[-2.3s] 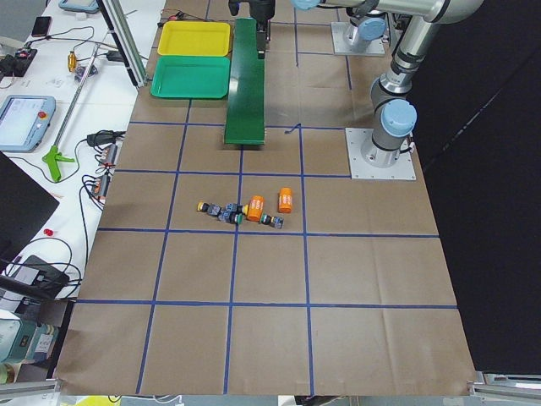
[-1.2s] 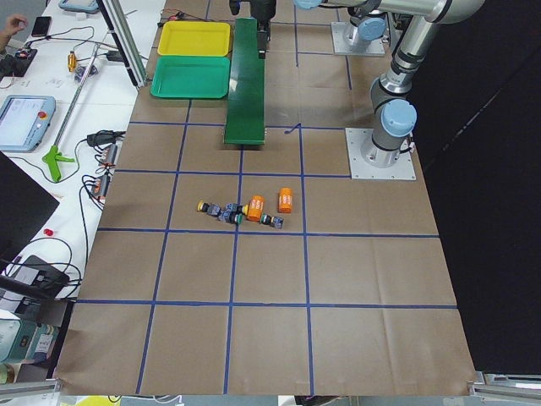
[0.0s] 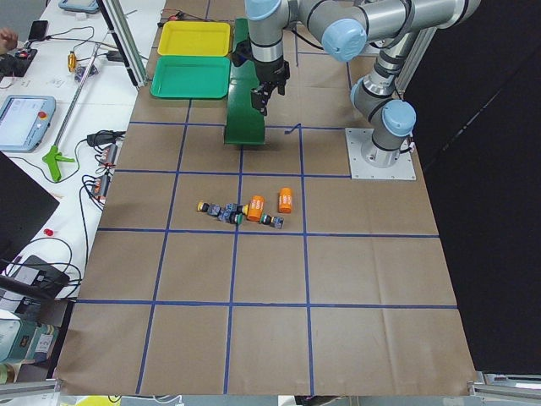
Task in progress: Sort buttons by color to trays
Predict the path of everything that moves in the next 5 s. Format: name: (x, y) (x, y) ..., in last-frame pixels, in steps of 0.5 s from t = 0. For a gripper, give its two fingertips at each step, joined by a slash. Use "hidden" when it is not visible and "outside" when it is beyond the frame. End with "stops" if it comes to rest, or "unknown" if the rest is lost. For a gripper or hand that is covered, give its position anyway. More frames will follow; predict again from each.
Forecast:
orange cylinder: (286, 200) (286, 200) (286, 200) (286, 200) (286, 200) (286, 200) (284, 200) (278, 193) (266, 168) (257, 150) (250, 135)
robot's left gripper: (264, 113)/(280, 94) (260, 143)/(284, 130) (259, 164)/(285, 158) (264, 186)/(289, 183) (267, 195)/(291, 193) (271, 202)/(295, 200) (273, 204)/(294, 202) (274, 203)/(287, 202) (263, 179)/(276, 179) (244, 134)/(257, 134) (239, 118)/(252, 118)

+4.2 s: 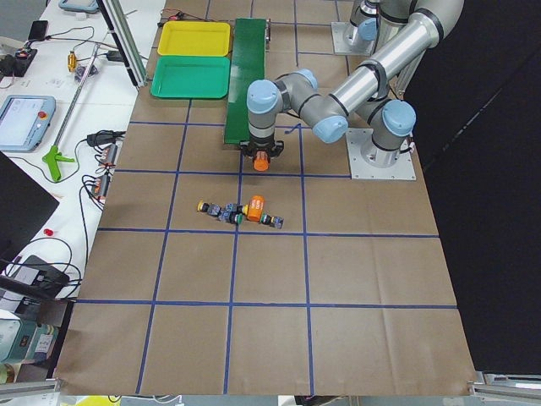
orange cylinder: (261, 159) (255, 144) (248, 130) (244, 120) (244, 119) (246, 112) (247, 102) (246, 94) (246, 86) (247, 78) (247, 70)
robot's left gripper: (255, 161)/(268, 161) (241, 123)/(254, 123) (240, 119)/(252, 118) (239, 123)/(251, 122) (239, 123)/(251, 122) (229, 129)/(252, 128) (230, 155)/(254, 156) (235, 176)/(259, 177) (242, 203)/(267, 196) (260, 218)/(277, 202) (268, 226)/(282, 207)
robot's right gripper: outside outside outside outside outside (274, 2)/(255, 1) (280, 5)/(260, 7) stops

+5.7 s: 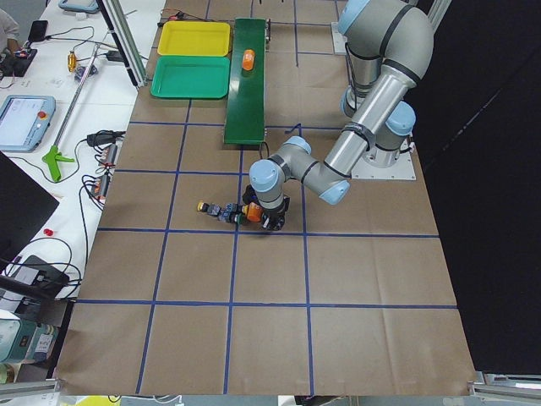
orange cylinder: (249, 59) (249, 52) (249, 46) (250, 38) (250, 30) (250, 25) (251, 20) (251, 14) hidden hidden hidden
green push button: (271, 221) (269, 195) (267, 169) (254, 136) (244, 113) (244, 111) (244, 108) hidden hidden hidden (247, 70)
robot's left gripper: (277, 227)/(282, 220) (276, 215)/(281, 208) (266, 175)/(273, 170) (248, 137)/(257, 135) (241, 118)/(249, 118) (237, 118)/(251, 117) (229, 127)/(249, 126) (225, 142)/(247, 139) (230, 166)/(253, 161) (242, 187)/(265, 187) (250, 195)/(273, 197)
robot's right gripper: (282, 4)/(262, 6) (281, 4)/(261, 6) (281, 4)/(261, 5) (282, 5)/(263, 7) (282, 4)/(262, 6) (281, 5)/(261, 7) (281, 6)/(261, 7) (279, 10)/(259, 11) (274, 23)/(254, 23) (268, 38)/(248, 36) (260, 52)/(241, 50)

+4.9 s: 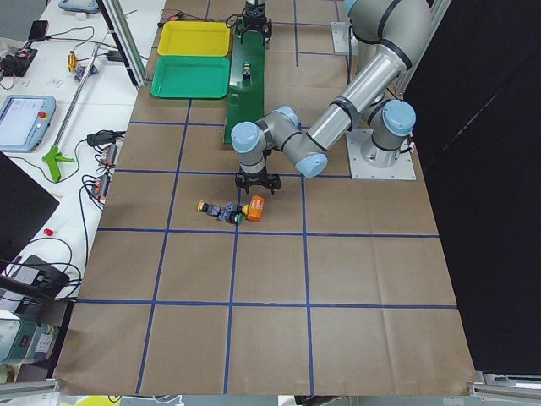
orange cylinder: (255, 208) (257, 209) (258, 209) (253, 184) (249, 161) (247, 142) (245, 124) hidden hidden hidden hidden
green push button: (247, 72) (247, 64) (248, 57) (248, 49) (245, 42) (234, 37) (222, 32) (215, 42) (210, 61) (207, 74) (207, 74)
robot's left gripper: (249, 192)/(273, 193) (250, 201)/(272, 203) (254, 204)/(267, 205) (252, 194)/(264, 194) (242, 149)/(254, 149) (240, 121)/(252, 120) (238, 119)/(251, 118) (231, 124)/(253, 123) (229, 142)/(253, 138) (230, 164)/(252, 154) (219, 180)/(236, 165)
robot's right gripper: (262, 47)/(243, 45) (260, 58)/(240, 57) (258, 55)/(240, 54) (257, 49)/(242, 49) (253, 44)/(245, 44) (248, 29)/(242, 28) (228, 29)/(222, 28) (211, 56)/(204, 54) (213, 61)/(198, 57) (232, 36)/(213, 34) (262, 17)/(242, 16)

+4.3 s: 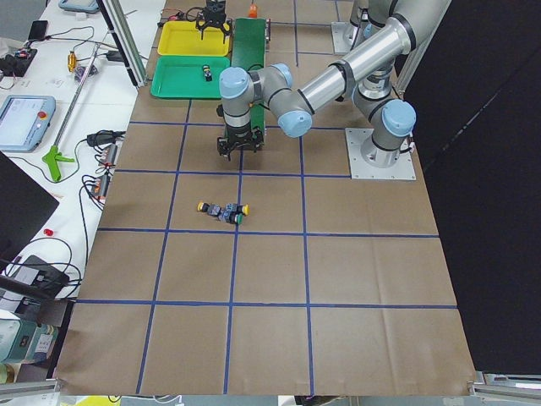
orange cylinder: hidden hidden (248, 78) (248, 73) (248, 65) (249, 58) (250, 50) (250, 43) (250, 37) (250, 30) (251, 25)
yellow push button: (209, 208) (209, 208) (209, 208) (209, 208) (208, 207) (214, 178) (225, 141) (237, 123) (243, 114) (245, 110) (245, 101)
robot's left gripper: (230, 159)/(253, 151) (225, 173)/(243, 159) (201, 207)/(218, 190) (200, 217)/(216, 202) (206, 212)/(213, 205) (206, 183)/(215, 178) (221, 138)/(230, 137) (237, 121)/(246, 121) (237, 119)/(250, 119) (228, 128)/(250, 127) (227, 163)/(249, 156)
robot's right gripper: (224, 45)/(204, 41) (254, 19)/(235, 19) (268, 15)/(248, 14) stops

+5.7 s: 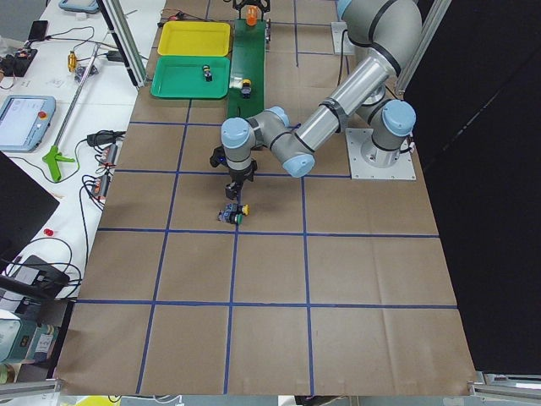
orange cylinder: (251, 17) hidden hidden hidden (239, 14) stops
yellow push button: (246, 88) (246, 80) (247, 73) (247, 65) (248, 58) (249, 50) (249, 38) (236, 22) (229, 29) (222, 36) (217, 41)
yellow push button: (237, 209) (237, 209) (237, 209) (237, 208) (238, 207) (236, 201) (235, 167) (241, 122) (244, 117) (247, 112) (249, 109)
robot's left gripper: (237, 199)/(250, 181) (238, 205)/(246, 186) (235, 211)/(244, 192) (237, 215)/(245, 196) (239, 214)/(244, 202) (238, 207)/(241, 201) (235, 174)/(240, 169) (238, 129)/(245, 126) (243, 121)/(251, 120) (236, 122)/(255, 119) (226, 152)/(247, 143)
robot's right gripper: (261, 24)/(241, 22) (257, 36)/(237, 33) (252, 55)/(232, 52) (254, 63)/(235, 62) (258, 60)/(240, 59) (258, 55)/(246, 54) (254, 45)/(246, 45) (241, 30)/(233, 29) (222, 28)/(215, 27) (219, 37)/(211, 35) (226, 21)/(208, 17)

